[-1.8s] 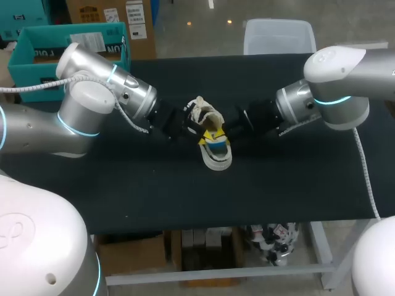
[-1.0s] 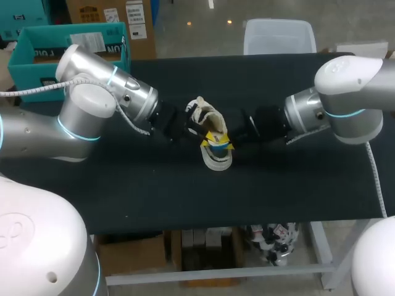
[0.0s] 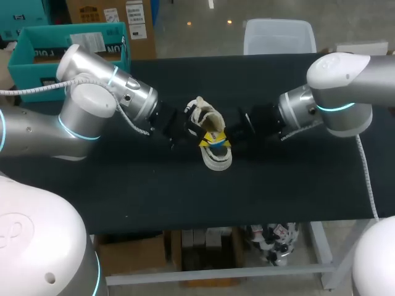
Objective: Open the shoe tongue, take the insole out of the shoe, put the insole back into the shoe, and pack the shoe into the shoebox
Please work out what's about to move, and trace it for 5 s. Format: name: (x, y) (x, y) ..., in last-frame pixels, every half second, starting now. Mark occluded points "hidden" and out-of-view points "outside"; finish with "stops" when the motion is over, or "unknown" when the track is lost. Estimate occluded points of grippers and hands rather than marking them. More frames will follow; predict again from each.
robot's left gripper: (209, 140) (210, 140) (210, 140) (202, 136) (189, 131) (183, 129) (165, 127) (140, 128) (138, 127) (129, 128) (127, 126)
robot's right gripper: (221, 141) (223, 143) (224, 145) (224, 146) (221, 150) (224, 148) (231, 134) (237, 127) (230, 130) (225, 143) (221, 150)

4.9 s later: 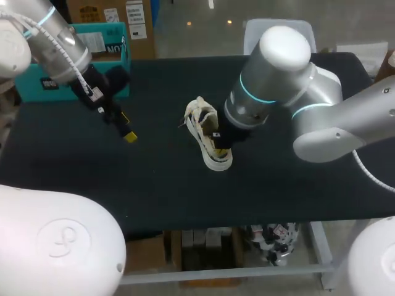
black and white canvas sneaker: (209, 133) (209, 133) (209, 133) (209, 133) (209, 133) (209, 133) (209, 133) (209, 133) (209, 133) (210, 134) (202, 127)
white insole with blue underside: (210, 134) (210, 134) (210, 134) (210, 134) (210, 134) (210, 134) (210, 134) (210, 134) (210, 135) (210, 135) (203, 128)
robot's left gripper: (128, 127) (130, 127) (141, 124) (154, 124) (163, 134) (168, 134) (178, 134) (185, 139) (193, 132) (198, 129) (199, 129)
robot's right gripper: (222, 148) (219, 149) (233, 139) (251, 128) (257, 129) (260, 124) (263, 120) (265, 117) stops

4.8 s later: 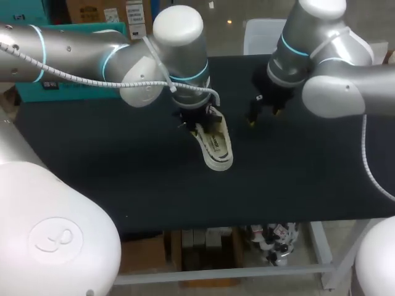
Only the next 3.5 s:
black and white canvas sneaker: (210, 134) (191, 116) (171, 98) (151, 79) (123, 57) (100, 47) (77, 36) (64, 30)
white insole with blue underside: (210, 135) (191, 118) (171, 100) (150, 82) (123, 61) (100, 51) (77, 41) (63, 35)
robot's left gripper: (200, 131) (191, 123) (161, 100) (137, 68) (108, 49) (86, 41) (62, 21) (53, 13)
robot's right gripper: (265, 116) (259, 116) (254, 109) (249, 95) stops

